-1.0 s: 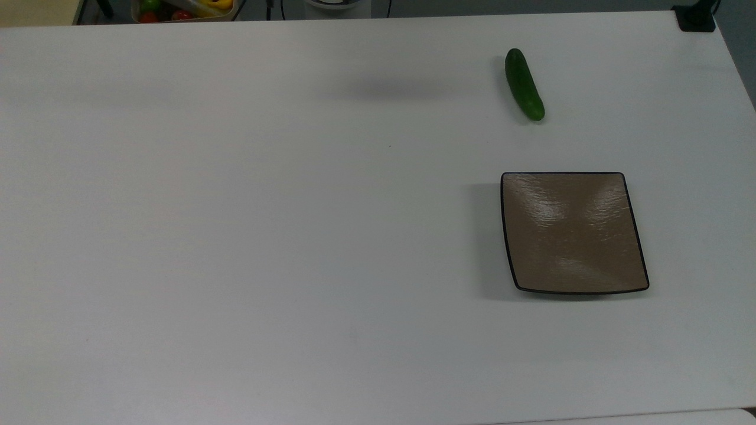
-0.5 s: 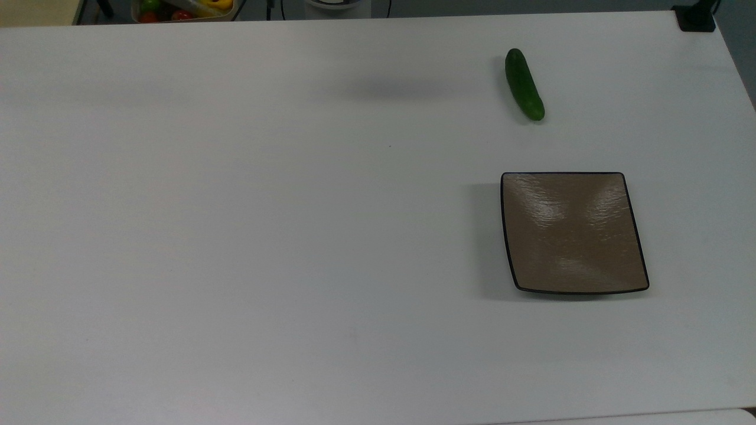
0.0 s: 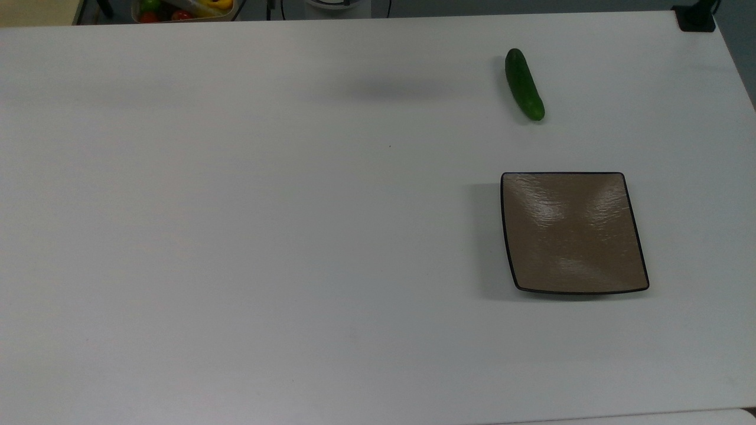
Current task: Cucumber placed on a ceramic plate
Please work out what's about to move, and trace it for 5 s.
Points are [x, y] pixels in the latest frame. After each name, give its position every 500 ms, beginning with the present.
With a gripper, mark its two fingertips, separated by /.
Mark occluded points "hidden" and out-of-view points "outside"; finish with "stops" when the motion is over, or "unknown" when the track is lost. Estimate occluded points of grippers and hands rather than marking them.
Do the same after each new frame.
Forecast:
black two-finger gripper: [275, 8]/[347, 5] [299, 16]/[371, 11] [369, 12]/[438, 0] outside outside [509, 33]/[561, 20] [505, 56]/[554, 43] [502, 74]/[550, 61] [504, 87]/[540, 75] [512, 87]/[533, 79] [508, 81]/[531, 72]

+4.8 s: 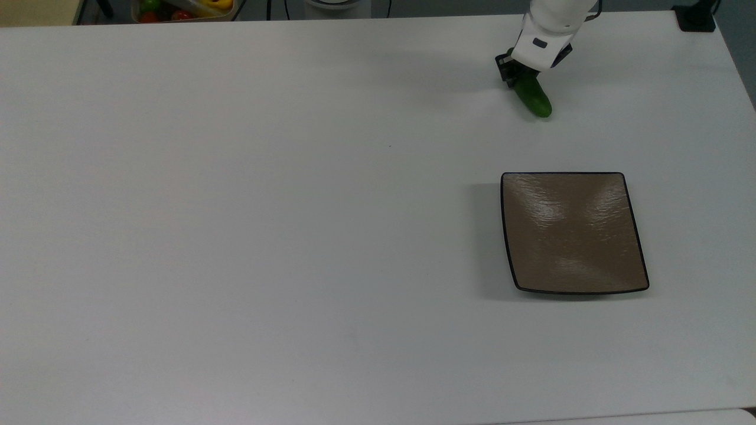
green cucumber: [528, 85] [522, 72] [497, 56] [468, 61] [499, 105] [567, 167] [582, 217] [579, 241] stops
black two-finger gripper: [512, 87]/[533, 79] [504, 73]/[528, 63] [478, 56]/[505, 46] [449, 61]/[477, 51] [476, 106]/[506, 96] [541, 171]/[571, 159] [560, 223]/[589, 210] [559, 238]/[594, 226] [547, 227]/[604, 213] [510, 169]/[581, 155] [436, 70]/[508, 62]

